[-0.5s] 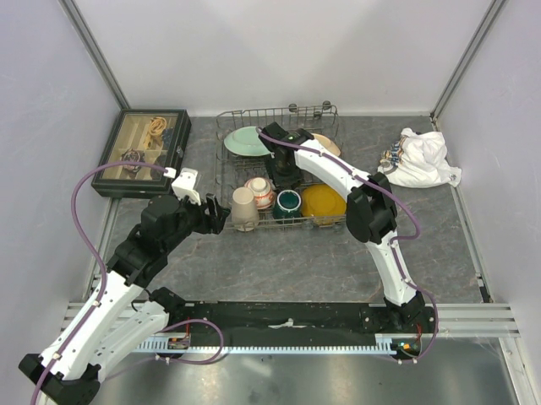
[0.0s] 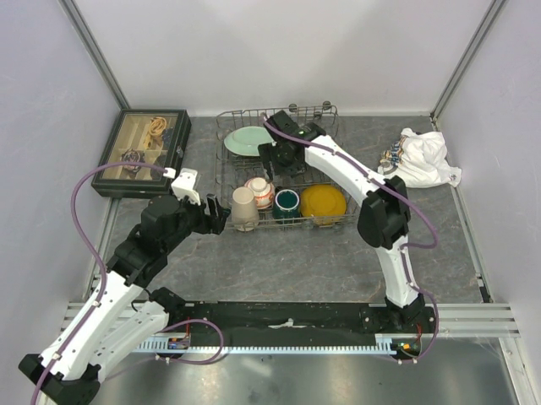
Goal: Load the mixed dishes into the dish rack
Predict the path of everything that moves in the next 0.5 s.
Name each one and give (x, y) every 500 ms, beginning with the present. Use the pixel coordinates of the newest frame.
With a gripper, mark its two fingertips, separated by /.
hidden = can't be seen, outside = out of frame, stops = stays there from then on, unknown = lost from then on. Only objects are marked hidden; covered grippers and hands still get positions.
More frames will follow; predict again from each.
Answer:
robot's right gripper: (270, 180)/(292, 176) (290, 163)/(314, 161)

